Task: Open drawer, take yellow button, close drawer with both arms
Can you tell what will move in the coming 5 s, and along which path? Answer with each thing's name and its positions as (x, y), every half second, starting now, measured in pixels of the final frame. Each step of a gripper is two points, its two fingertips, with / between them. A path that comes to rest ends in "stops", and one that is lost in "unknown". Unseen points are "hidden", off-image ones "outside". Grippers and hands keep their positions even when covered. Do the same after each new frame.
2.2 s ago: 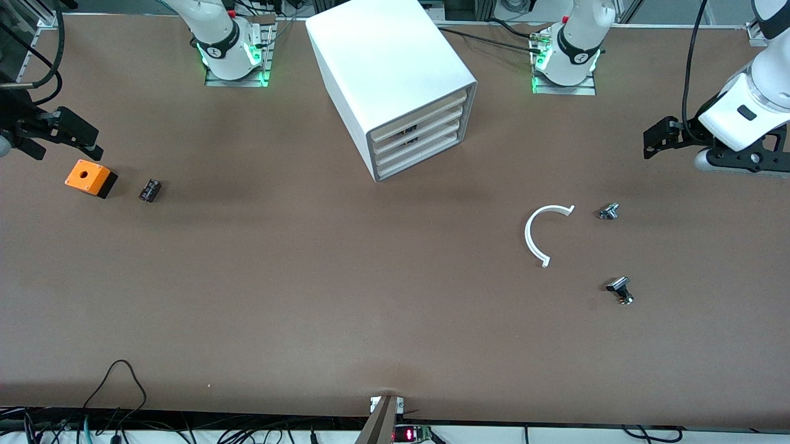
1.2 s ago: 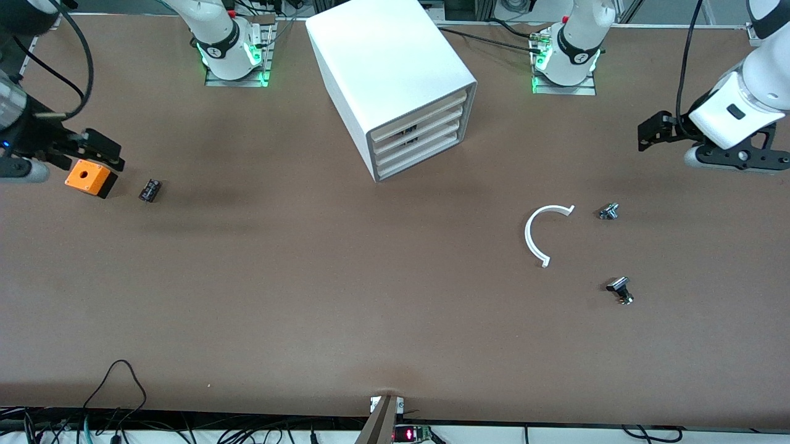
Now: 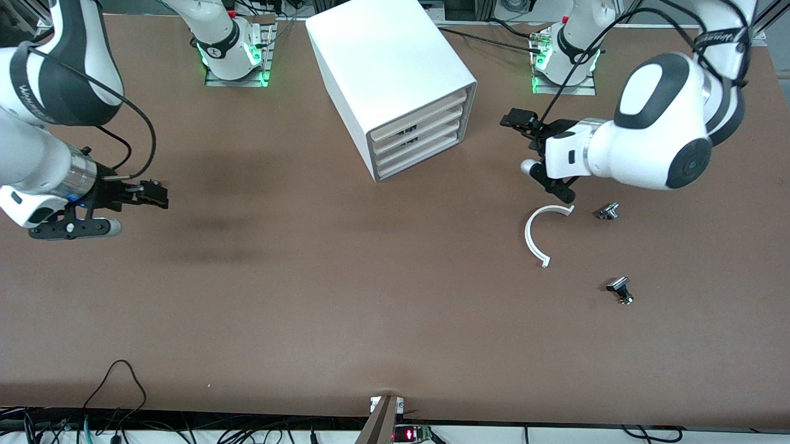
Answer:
white top drawer: (400, 78) (400, 78) (400, 78) (400, 78) (400, 78) (400, 78) (419, 108) (443, 145) stops
robot's left gripper: (504, 121)/(530, 143) (479, 126)/(492, 150) (462, 111)/(469, 133) (442, 99)/(450, 120) (439, 103)/(442, 110) (440, 104)/(441, 108) (464, 138)/(465, 142) (490, 174)/(491, 178) (502, 170)/(508, 190) (537, 176)/(557, 198) (549, 180)/(580, 202)
robot's right gripper: (120, 206)/(163, 204) (143, 205)/(184, 209) (184, 198)/(222, 209) (216, 195)/(251, 211) (239, 199)/(274, 218) (268, 204)/(294, 219) (293, 200)/(324, 222) (335, 191)/(363, 219) (410, 163)/(432, 191) (438, 161)/(458, 189) (449, 157)/(466, 180)

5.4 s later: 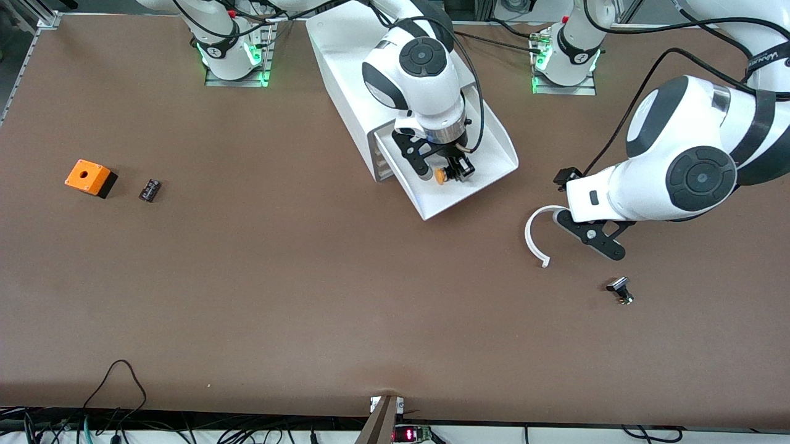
white top drawer: (446, 149) (446, 149) (446, 149) (446, 149) (446, 149) (434, 131) (422, 113) (411, 95) (406, 87) (403, 83) (401, 79)
yellow button with black body: (452, 169) (417, 181) (366, 196) (260, 226) (197, 237) (164, 243) stops
robot's left gripper: (563, 187)/(599, 211) (555, 196)/(597, 208) (512, 216)/(553, 210) (480, 223)/(516, 212) (460, 209)/(494, 195) (446, 190)/(481, 178) (430, 170)/(464, 157) (418, 154)/(452, 140) (412, 142)/(445, 130) (409, 138)/(442, 126) (407, 135)/(440, 124)
robot's right gripper: (453, 165)/(462, 177) (438, 176)/(448, 189) (371, 182)/(385, 194) (260, 213)/(278, 219) (192, 228)/(210, 229) (158, 235)/(174, 235) (148, 234)/(164, 233) (158, 237)/(173, 236) (148, 240)/(178, 238) (144, 248)/(177, 244) (137, 243)/(173, 236)

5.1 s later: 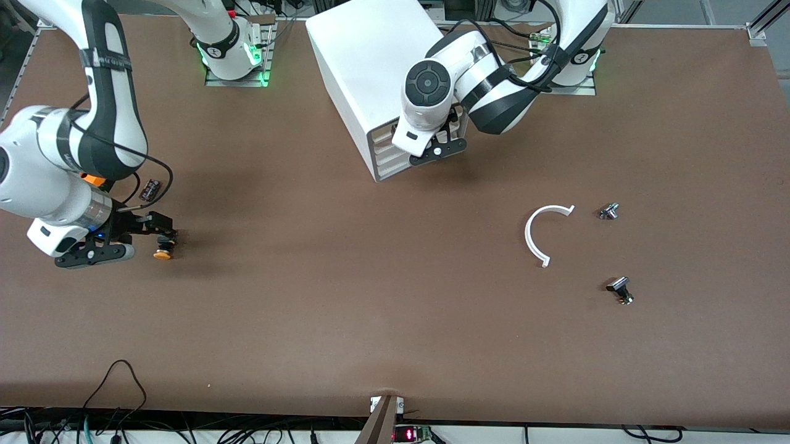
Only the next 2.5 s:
robot's left gripper: (407, 136)/(440, 125) (460, 175)/(497, 164) (516, 201)/(558, 199) (558, 197)/(605, 204) (616, 178)/(666, 190) (631, 161)/(680, 172)
robot's right gripper: (131, 240)/(169, 234) (102, 215)/(147, 212) (71, 163)/(119, 165) (69, 131)/(120, 132) (78, 128)/(128, 130) (79, 131)/(129, 132)

